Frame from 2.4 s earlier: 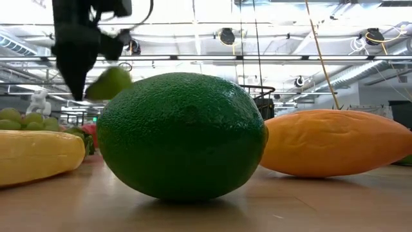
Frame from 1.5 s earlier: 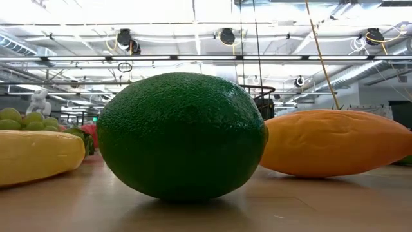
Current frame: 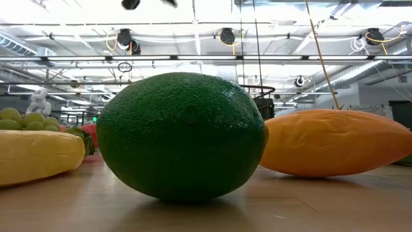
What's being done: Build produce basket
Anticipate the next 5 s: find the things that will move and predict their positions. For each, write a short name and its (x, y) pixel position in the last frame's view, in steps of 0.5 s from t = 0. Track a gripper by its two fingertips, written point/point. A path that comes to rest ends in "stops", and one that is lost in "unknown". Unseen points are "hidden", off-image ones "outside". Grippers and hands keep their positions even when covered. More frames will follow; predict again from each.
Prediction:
robot's left gripper: (176, 10)/(176, 10) (142, 69)/(147, 68) (137, 90)/(140, 89) (142, 94)/(145, 92) (138, 93)/(140, 92) (135, 92)/(135, 92) (135, 105)/(135, 104) (155, 110)/(155, 110) (166, 107)/(166, 107) (167, 106)/(168, 106) (150, 90)/(151, 89)
robot's right gripper: outside (279, 41)/(279, 41) (291, 63)/(291, 64) (278, 76)/(279, 77) (272, 81)/(273, 82) (286, 89)/(287, 90) (294, 97)/(295, 98) (280, 93)/(281, 94) (272, 89)/(273, 90) (275, 89)/(276, 89) (272, 96)/(273, 97)

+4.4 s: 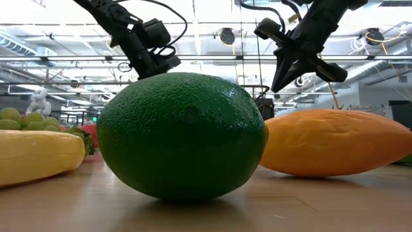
robot's left gripper: (170, 105)/(171, 104) (151, 98)/(152, 98) (145, 77)/(146, 77) (155, 59)/(156, 58) (166, 37)/(167, 35) (159, 20)/(160, 18) (143, 23)/(144, 21) (131, 4)/(131, 2) outside outside outside
robot's right gripper: (273, 87)/(274, 88) (272, 93)/(273, 94) (264, 99)/(265, 99) (247, 105)/(248, 106) (259, 97)/(260, 98) (297, 38)/(298, 39) outside outside outside outside outside

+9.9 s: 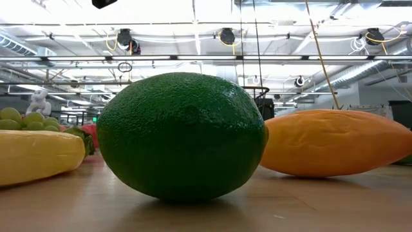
green pear: hidden (191, 0) (200, 37) (214, 77) (222, 91) hidden hidden hidden hidden hidden hidden
robot's left gripper: outside outside outside outside outside outside (61, 24)/(61, 20) outside outside outside outside
robot's right gripper: outside outside (223, 21)/(223, 22) (237, 68)/(237, 69) (238, 74)/(239, 75) (234, 70)/(239, 75) (231, 18)/(235, 28) (235, 12)/(238, 23) (236, 6)/(239, 18) stops

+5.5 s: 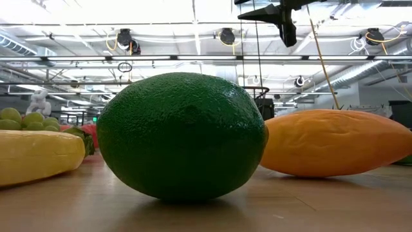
robot's right gripper: (235, 5)/(238, 17) (235, 5)/(238, 17) (235, 5)/(238, 17) (235, 5)/(238, 17) (235, 5)/(238, 17) (235, 5)/(238, 17) (235, 5)/(238, 17) (238, 13)/(241, 24) (240, 15)/(242, 26) (239, 11)/(241, 23) (238, 10)/(241, 23)

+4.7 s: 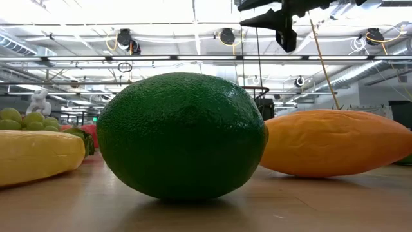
red apple: hidden hidden hidden hidden hidden (0, 81) (78, 16) hidden (126, 0) stops
robot's right gripper: (238, 10)/(241, 22) (238, 10)/(241, 23) (238, 10)/(241, 23) (238, 11)/(241, 23) (238, 12)/(241, 24) (238, 12)/(241, 24) (241, 3)/(244, 16) outside outside outside outside

